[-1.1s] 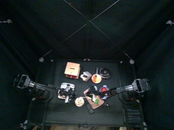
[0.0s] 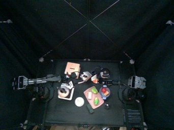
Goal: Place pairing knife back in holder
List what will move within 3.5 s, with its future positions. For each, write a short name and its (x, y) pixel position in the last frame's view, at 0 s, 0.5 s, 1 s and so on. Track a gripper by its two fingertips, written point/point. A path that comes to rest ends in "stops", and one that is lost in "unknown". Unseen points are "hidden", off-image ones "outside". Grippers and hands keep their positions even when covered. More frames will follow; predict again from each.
paring knife: (80, 83) (81, 81) (81, 80) (82, 79) (83, 78) stops
robot's left gripper: (76, 83)/(77, 85) (77, 81)/(78, 83) (77, 81)/(78, 83) (78, 80)/(80, 82) (80, 80)/(81, 82) (81, 78)/(84, 82) (82, 77)/(85, 82) (80, 77)/(83, 82)
robot's right gripper: (91, 72)/(91, 71) (90, 71)/(91, 71) (90, 72)/(90, 72) (88, 73)/(89, 73) (88, 74)/(88, 74) (87, 74)/(88, 74) stops

